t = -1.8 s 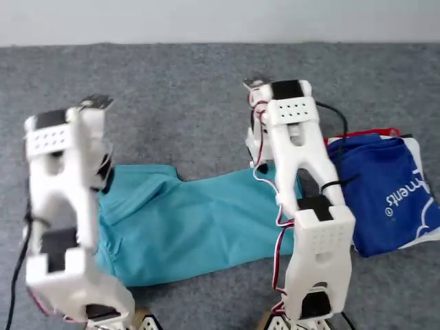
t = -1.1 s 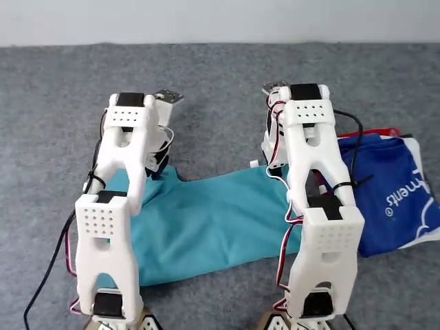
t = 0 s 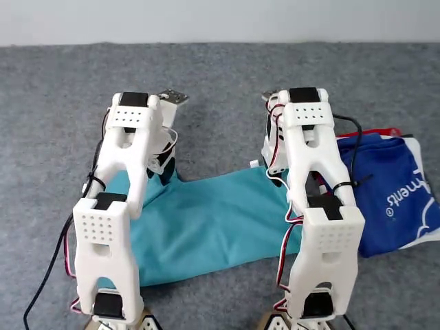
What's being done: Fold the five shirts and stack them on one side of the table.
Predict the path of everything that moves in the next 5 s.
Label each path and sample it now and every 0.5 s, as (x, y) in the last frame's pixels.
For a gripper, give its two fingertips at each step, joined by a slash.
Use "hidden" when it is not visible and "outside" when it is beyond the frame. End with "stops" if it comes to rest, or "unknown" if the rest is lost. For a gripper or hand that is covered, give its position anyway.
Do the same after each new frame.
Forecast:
left gripper: (153, 183)/(164, 185) (155, 188)/(166, 190) (155, 181)/(159, 182) (156, 188)/(161, 190) (152, 194)/(157, 197) (148, 216)/(154, 219) (161, 212)/(167, 216) (153, 212)/(163, 217) (146, 215)/(157, 221) (148, 210)/(159, 215) (148, 212)/(160, 218)
right gripper: (277, 186)/(285, 184) (277, 186)/(283, 185) (277, 186)/(282, 185) (277, 186)/(282, 185) (269, 187)/(274, 186) (269, 187)/(274, 186) (270, 193)/(274, 192) (269, 195)/(274, 193) (255, 187)/(259, 185) (253, 182)/(258, 180) (262, 175)/(267, 174)

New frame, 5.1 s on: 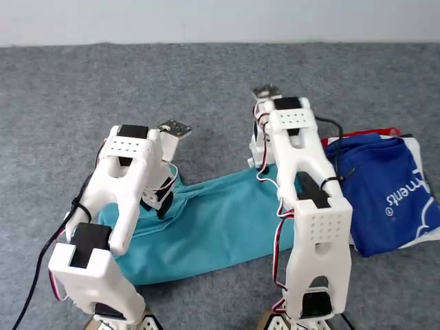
left gripper: (148, 213)/(160, 219) (157, 211)/(168, 218) (163, 209)/(173, 215) (150, 196)/(162, 201) (125, 174)/(138, 178) (107, 168)/(120, 169) (98, 169)/(111, 170) (100, 174)/(112, 175) (107, 169)/(114, 170) (111, 174)/(117, 176) (107, 190)/(113, 192)
right gripper: (264, 173)/(269, 173) (272, 159)/(276, 158) (272, 159)/(276, 158) (272, 160)/(277, 159) (277, 164)/(283, 164) (277, 164)/(283, 164) (277, 164)/(283, 164) (277, 164)/(283, 164) (269, 166)/(274, 165) stops

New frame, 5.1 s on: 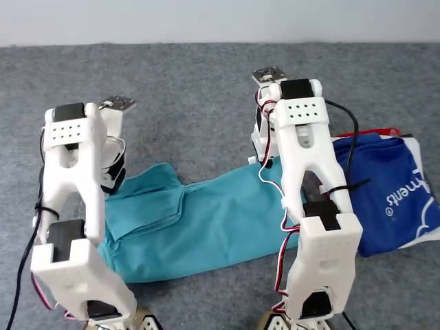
left gripper: (106, 193)/(112, 195) (108, 217)/(114, 219) (103, 225)/(109, 227) (86, 240)/(94, 242) (58, 227)/(70, 228) (64, 221)/(77, 221) (94, 210)/(105, 211) (41, 211)/(54, 211) stops
right gripper: (267, 168)/(273, 166) (263, 168)/(269, 167) (263, 168)/(268, 167) (255, 167)/(262, 165) (213, 160)/(225, 156) (170, 174)/(182, 167) (155, 187)/(167, 179) (151, 205)/(160, 198) (155, 200)/(161, 196) (155, 196)/(160, 193) (153, 200)/(158, 197)

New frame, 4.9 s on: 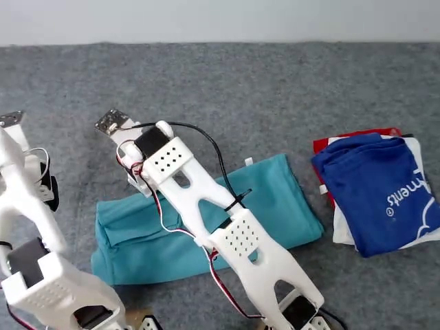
left gripper: (41, 211)/(54, 211) (41, 211)/(54, 211) (57, 209)/(70, 209) (60, 208)/(73, 208) (60, 208)/(73, 208) (56, 209)/(69, 210) stops
right gripper: (151, 198)/(155, 195) (162, 209)/(167, 206) (155, 202)/(160, 199) (159, 205)/(164, 202) (170, 215)/(177, 210) (161, 202)/(170, 195) (147, 196)/(158, 189) (148, 201)/(157, 194) (151, 200)/(158, 195) (151, 197)/(158, 193) (152, 195)/(157, 191)

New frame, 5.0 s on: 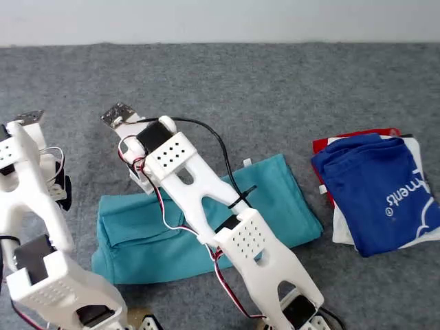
left gripper: (54, 210)/(67, 211) (55, 212)/(68, 213) (56, 214)/(69, 214) (56, 214)/(69, 214) (56, 214)/(69, 214) (50, 215)/(64, 216) (52, 212)/(67, 212) (64, 193)/(83, 193) (74, 175)/(97, 173) (108, 178)/(128, 179) (118, 194)/(137, 192)
right gripper: (152, 195)/(157, 191) (159, 205)/(164, 201) (160, 217)/(165, 213) (155, 238)/(159, 233) (163, 257)/(168, 252) (163, 179)/(174, 172) (169, 182)/(181, 175) (206, 173)/(218, 168) (234, 166)/(246, 163) stops

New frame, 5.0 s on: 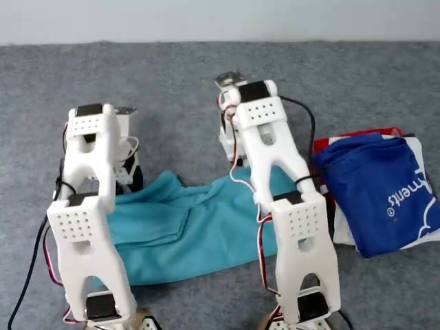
left gripper: (118, 194)/(137, 192) (111, 185)/(120, 185) (113, 170)/(119, 171) (115, 193)/(122, 195) (117, 224)/(124, 227) (118, 240)/(126, 244) (116, 227)/(126, 231) (114, 206)/(125, 208) (112, 185)/(125, 185) (115, 180)/(128, 181) (122, 186)/(135, 188)

